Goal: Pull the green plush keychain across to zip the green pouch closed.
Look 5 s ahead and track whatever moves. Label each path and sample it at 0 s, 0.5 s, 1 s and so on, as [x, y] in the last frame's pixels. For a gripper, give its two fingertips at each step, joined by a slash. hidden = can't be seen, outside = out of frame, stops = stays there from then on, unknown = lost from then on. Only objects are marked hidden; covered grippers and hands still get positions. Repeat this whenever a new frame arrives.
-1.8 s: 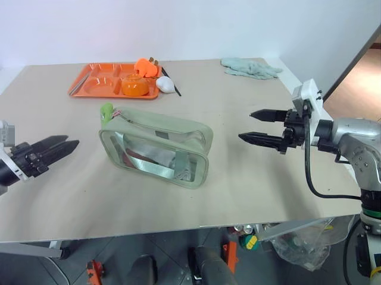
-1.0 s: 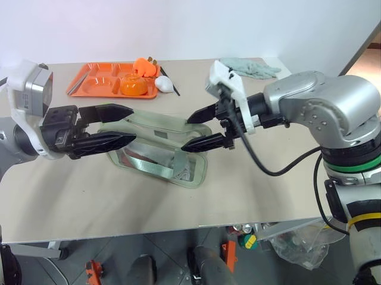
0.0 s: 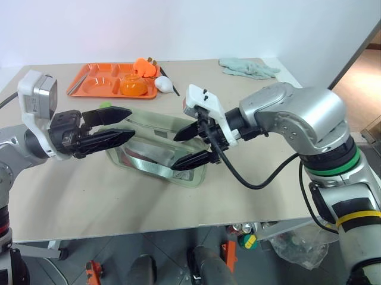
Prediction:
green zip pouch: [156, 147] [158, 145] [161, 143] [164, 141] [168, 140] [173, 138] stops
green plush ring keychain: [106, 116] [107, 116] [109, 117] [110, 117] [111, 122] [117, 120] stops
left gripper: [132, 112]/[136, 132] [134, 115]/[137, 136] [136, 119]/[139, 140] [138, 123]/[141, 145] [137, 122]/[141, 143] [137, 121]/[141, 142] [141, 120]/[145, 142] [148, 122]/[151, 144] [140, 112]/[145, 130] [107, 91]/[116, 100] [89, 108]/[95, 110]
right gripper: [173, 140]/[170, 168] [177, 133]/[174, 155] [183, 125]/[181, 140] [190, 118]/[188, 125] [193, 123]/[191, 133] [197, 128]/[196, 141] [203, 125]/[202, 144] [216, 125]/[213, 146] [222, 128]/[219, 144] [218, 133]/[215, 136] [218, 134]/[215, 137]

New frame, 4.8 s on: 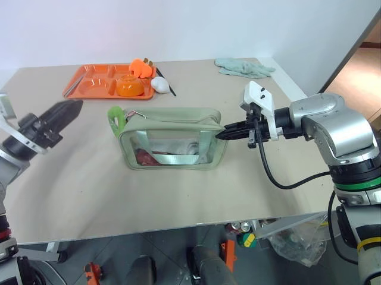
green plush ring keychain: [117, 121] [116, 121] [119, 118] [130, 100] [165, 102] [167, 116] [161, 111] stops
left gripper: [77, 100]/[83, 102] [106, 120]/[114, 122] [117, 122]/[119, 124] [127, 100]/[128, 102] [161, 92]/[165, 97] [147, 92]/[158, 102] [124, 94]/[136, 103] [114, 132]/[124, 140] [123, 129]/[125, 131] stops
right gripper: [218, 133]/[215, 137] [217, 135]/[215, 138] [217, 136]/[215, 139] [217, 136]/[214, 138] [216, 136]/[214, 139] [215, 136]/[213, 139] [214, 136]/[212, 139] [213, 136]/[210, 139] [213, 137]/[211, 139] [239, 105]/[231, 124] [230, 86]/[220, 106]

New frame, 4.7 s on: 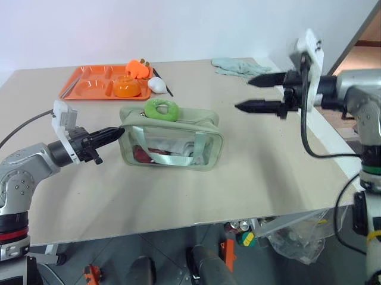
green zip pouch: [171, 138] [172, 138] [174, 137] [175, 137] [176, 137] [177, 137] [180, 138] stops
green plush ring keychain: [161, 110] [163, 110] [165, 111] [174, 110] [209, 104] [243, 98] [243, 140] [243, 120] [260, 132] [239, 156] [237, 151]
left gripper: [123, 128]/[125, 130] [124, 128]/[126, 130] [126, 129]/[127, 130] [126, 129]/[128, 131] [128, 128]/[130, 130] [129, 128]/[131, 129] [132, 128]/[134, 130] [133, 129]/[135, 131] [137, 131]/[139, 133] [136, 131]/[138, 132] [126, 123]/[136, 129]
right gripper: [247, 82]/[235, 106] [219, 89]/[210, 107] [190, 97]/[185, 108] [180, 102]/[178, 106] [215, 96]/[213, 100] [251, 89]/[248, 93] [237, 133]/[236, 137] [245, 110]/[245, 114] [263, 128]/[262, 131] [238, 151]/[238, 154] [261, 126]/[252, 140]

